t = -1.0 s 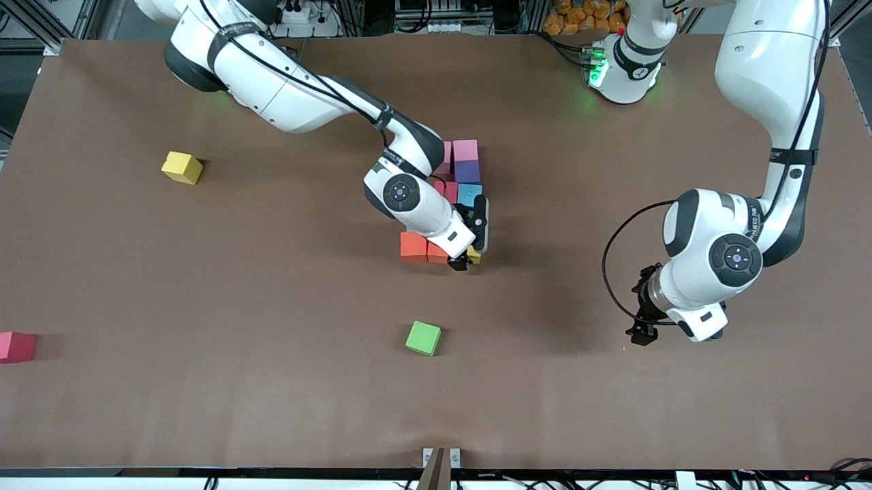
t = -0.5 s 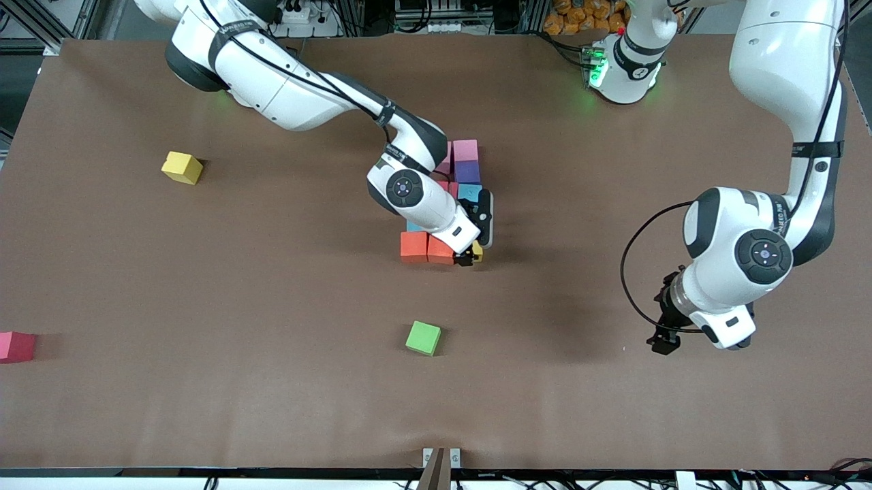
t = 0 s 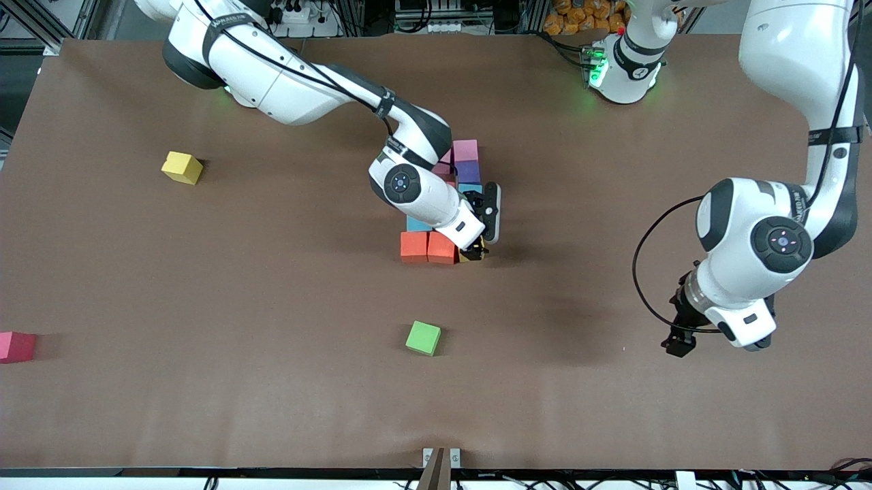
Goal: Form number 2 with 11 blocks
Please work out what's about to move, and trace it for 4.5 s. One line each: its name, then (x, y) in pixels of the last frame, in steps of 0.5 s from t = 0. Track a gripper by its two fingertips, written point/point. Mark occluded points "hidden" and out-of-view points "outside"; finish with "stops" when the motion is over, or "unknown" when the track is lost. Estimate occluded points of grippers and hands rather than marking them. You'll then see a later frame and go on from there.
robot's left gripper: (667, 346)/(674, 305) (681, 342)/(692, 302) (710, 315)/(735, 278) (722, 263)/(764, 235) (742, 199)/(799, 188) (732, 173)/(794, 175) stops
robot's right gripper: (485, 250)/(487, 215) (471, 243)/(475, 204) (368, 259)/(384, 219) (259, 264)/(288, 227) (169, 249)/(215, 227) (98, 244)/(153, 232) (66, 243)/(125, 234) (21, 213)/(78, 208) (32, 202)/(87, 202) (29, 193)/(84, 194)

